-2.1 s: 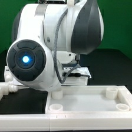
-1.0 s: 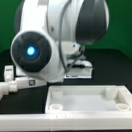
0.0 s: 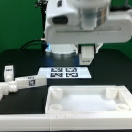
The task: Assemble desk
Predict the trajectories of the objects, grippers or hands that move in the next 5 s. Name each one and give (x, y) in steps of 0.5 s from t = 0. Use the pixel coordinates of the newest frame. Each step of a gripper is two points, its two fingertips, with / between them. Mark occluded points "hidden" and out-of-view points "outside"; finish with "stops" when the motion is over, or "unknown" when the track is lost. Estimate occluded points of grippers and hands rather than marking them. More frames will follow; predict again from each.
white desk leg: (87, 57) (100, 57) (110, 60) (118, 65) (125, 70) (125, 75) (125, 79) (125, 84) (125, 87) (124, 87) (124, 87)
gripper: (83, 51)/(93, 51) (88, 53)/(100, 53) (103, 48)/(116, 47) (115, 53)/(128, 52) (118, 57)/(131, 56) (118, 63)/(130, 62) (119, 68)/(131, 66) (118, 73)/(130, 72) (119, 76)/(131, 75) (115, 73)/outside (112, 73)/outside

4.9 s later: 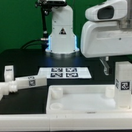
gripper: (113, 73)/outside (117, 72)/outside (121, 71)/outside (124, 70)/outside (124, 72)/(130, 75) (117, 73)/outside (113, 75)/outside (119, 76)/outside (119, 75)/(130, 77) (125, 75)/(130, 78) (116, 75)/outside

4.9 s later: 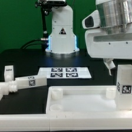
gripper: (117, 75)/outside (112, 76)/outside (115, 76)/outside (118, 74)/(130, 76) (122, 74)/(128, 77) (112, 75)/outside (111, 77)/outside (116, 77)/outside (118, 75)/(131, 75) (118, 74)/(129, 76) (127, 72)/(127, 76)

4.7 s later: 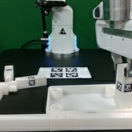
white desk leg: (124, 87) (123, 87) (121, 88) (120, 88) stops
white desk top with corner sockets: (88, 100) (87, 99) (86, 99) stops
gripper: (120, 72)/(129, 75) (129, 72)/(128, 76) (130, 71)/(130, 77) (130, 47)/outside (129, 48)/outside (100, 45)/(112, 47) (95, 48)/(107, 50) (74, 56)/(82, 60) (55, 62)/(61, 67) (51, 65)/(57, 69) (30, 71)/(35, 76)

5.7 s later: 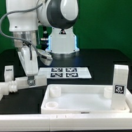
white desk leg: (29, 82) (29, 81) (49, 77) (55, 76) (59, 77) (60, 77) stops
gripper: (28, 77)/(31, 84) (28, 79)/(30, 82) (51, 74)/(48, 77) (55, 75)/(50, 77) (63, 75)/(55, 77) (66, 74)/(54, 78) (68, 68)/(60, 75) (68, 67)/(71, 73) (72, 68)/(83, 72) (64, 70)/(84, 70) (62, 72)/(82, 70)

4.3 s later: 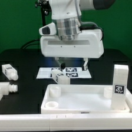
white desk leg: (60, 77) (60, 77) (60, 77) (60, 77) (60, 77) (60, 77) (60, 77) (60, 77) (60, 77) (58, 74) (60, 59)
gripper: (65, 69)/(83, 70) (64, 71)/(84, 69) (58, 74)/(75, 70) (59, 75)/(76, 72) (62, 74)/(80, 71) (56, 73)/(75, 72) (53, 74)/(72, 74) (52, 75)/(71, 75) (50, 77)/(68, 79) (54, 77)/(63, 77) (54, 52)/(64, 52)

